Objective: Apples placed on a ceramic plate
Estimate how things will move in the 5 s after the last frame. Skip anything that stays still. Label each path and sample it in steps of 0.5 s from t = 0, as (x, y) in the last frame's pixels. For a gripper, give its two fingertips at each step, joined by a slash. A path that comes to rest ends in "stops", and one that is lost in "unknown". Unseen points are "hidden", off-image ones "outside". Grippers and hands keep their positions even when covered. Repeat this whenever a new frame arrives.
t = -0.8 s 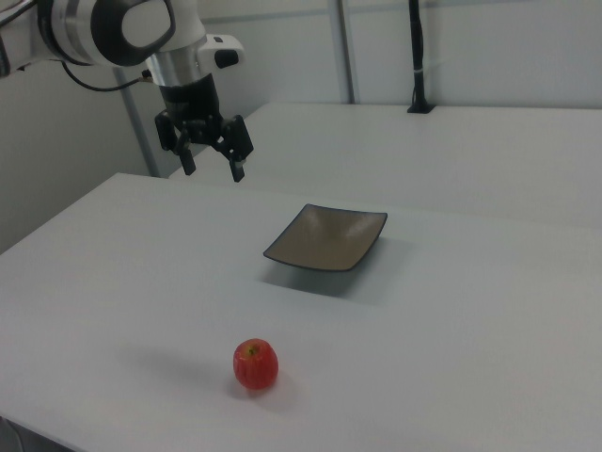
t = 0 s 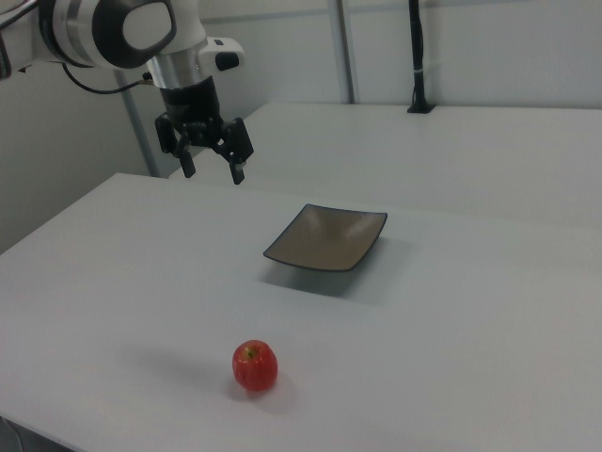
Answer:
red apple: (255, 365) (255, 365) (255, 365) (255, 365) (255, 365) (255, 366) (256, 367) (260, 353) (262, 307) (256, 242) (266, 198)
gripper: (239, 182)/(194, 176) (243, 193)/(192, 195) (245, 238)/(191, 240) (246, 288)/(192, 292) (270, 331)/(220, 346) (274, 354)/(227, 374) (282, 364)/(238, 385) (282, 363)/(246, 380) (287, 303)/(248, 314) (267, 217)/(226, 222) (285, 207)/(249, 209)

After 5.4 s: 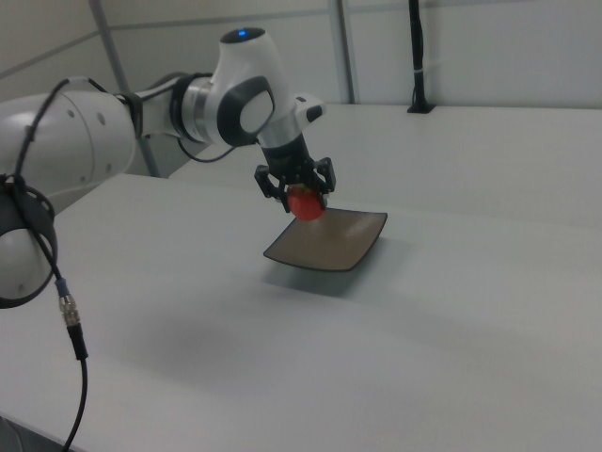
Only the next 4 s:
red apple: (305, 201) (312, 212) (319, 224) (325, 234) stops
gripper: (324, 208)/(292, 211) (331, 233)/(302, 236) (336, 239)/(308, 242) (342, 233)/(306, 240) (325, 193)/(289, 193) (277, 150)/(240, 147) (234, 151)/(200, 142) (214, 175)/(180, 166) (219, 175)/(176, 162)

